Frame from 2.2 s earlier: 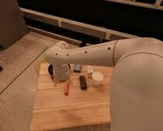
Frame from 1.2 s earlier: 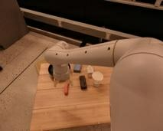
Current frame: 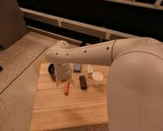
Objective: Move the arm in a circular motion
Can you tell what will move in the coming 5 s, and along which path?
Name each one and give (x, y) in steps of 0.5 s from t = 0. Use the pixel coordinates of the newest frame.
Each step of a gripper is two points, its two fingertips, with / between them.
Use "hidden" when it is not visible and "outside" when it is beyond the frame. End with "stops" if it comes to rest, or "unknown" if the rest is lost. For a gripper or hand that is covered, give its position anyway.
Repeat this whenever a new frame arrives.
robot's right gripper: (59, 86)/(75, 84) (79, 78)/(94, 77) (85, 69)/(99, 67) (82, 63)/(96, 60) (71, 58)/(84, 53) (58, 58)/(70, 54) (51, 63)/(64, 59) (46, 72)/(60, 66) (56, 78)/(71, 73) (70, 78)/(85, 77) (80, 71)/(95, 70)

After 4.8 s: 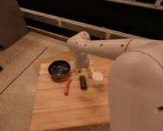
robot's right gripper: (77, 74)/(92, 74) (82, 66)/(96, 65) (72, 60)/(85, 58) (56, 61)/(69, 56) (51, 69)/(64, 63) (57, 75)/(71, 70) (77, 74)/(92, 75) (92, 66)/(107, 68) (85, 60)/(99, 59) (67, 58)/(81, 55) (52, 62)/(66, 57)

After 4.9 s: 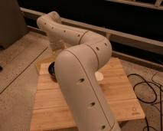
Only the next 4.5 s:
robot's right gripper: (55, 60)/(68, 56) (48, 68)/(62, 63) (53, 77)/(67, 72) (67, 80)/(82, 77) (83, 74)/(98, 73) (89, 65)/(103, 64) (76, 60)/(90, 57) (60, 62)/(73, 57) (46, 73)/(60, 67) (53, 78)/(68, 73)

